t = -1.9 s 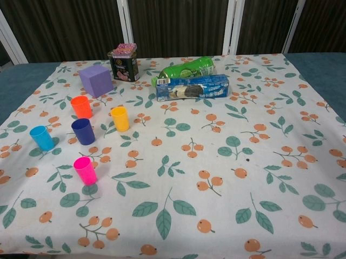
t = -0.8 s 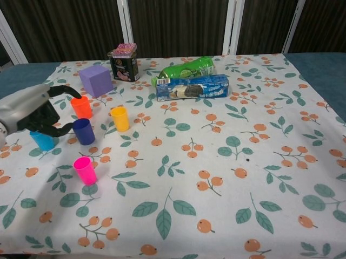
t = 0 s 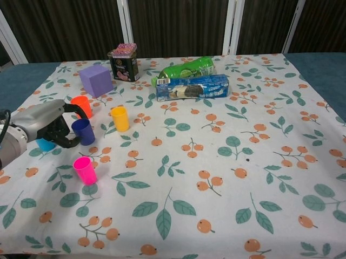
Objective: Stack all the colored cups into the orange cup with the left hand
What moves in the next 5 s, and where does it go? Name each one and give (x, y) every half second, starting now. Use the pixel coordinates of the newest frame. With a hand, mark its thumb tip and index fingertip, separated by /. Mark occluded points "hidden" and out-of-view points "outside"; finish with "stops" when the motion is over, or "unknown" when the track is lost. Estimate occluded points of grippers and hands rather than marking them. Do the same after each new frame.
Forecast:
dark blue cup: (83, 132) (81, 112) (73, 95) (74, 93) (81, 105) hidden hidden hidden (81, 106) stops
yellow cup: (120, 119) (120, 119) (120, 119) (120, 119) (120, 119) (120, 119) (120, 119) (117, 114) (105, 95) (87, 95) (77, 98)
left robot hand: (80, 139)/(86, 119) (78, 118)/(84, 100) (72, 100)/(74, 83) (73, 99)/(74, 82) (80, 102)/(81, 67) (112, 113)/(116, 78) (124, 124)/(129, 107) (117, 118)/(119, 103) (105, 99)/(107, 83) (87, 99)/(89, 84) (72, 104)/(76, 88)

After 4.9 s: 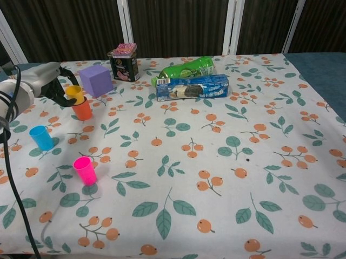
yellow cup: (76, 97) (79, 102) (81, 106) stops
light blue cup: (42, 138) (42, 138) (42, 138) (42, 138) (46, 112) (59, 79) (70, 88) (76, 97) (81, 105) stops
left robot hand: (76, 100)/(78, 86) (59, 119)/(67, 93) (46, 135)/(56, 108) (39, 141)/(47, 126) (43, 115)/(45, 99) (57, 82)/(56, 66) (69, 91)/(69, 77) (75, 97)/(76, 75) (75, 112)/(81, 69) (57, 163)/(73, 113) (83, 181)/(96, 143)

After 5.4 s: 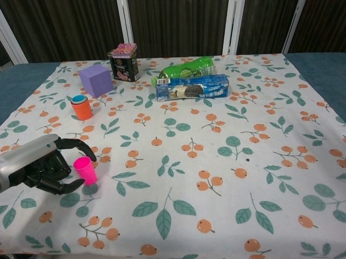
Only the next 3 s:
pink cup: (85, 170) (84, 167) (75, 104) (75, 81) (76, 90) (78, 99) (79, 104)
left robot hand: (84, 180)/(96, 160) (86, 173)/(92, 161) (77, 108)/(82, 97) (79, 85)/(79, 72) (81, 93)/(80, 80) (78, 94)/(75, 68) outside

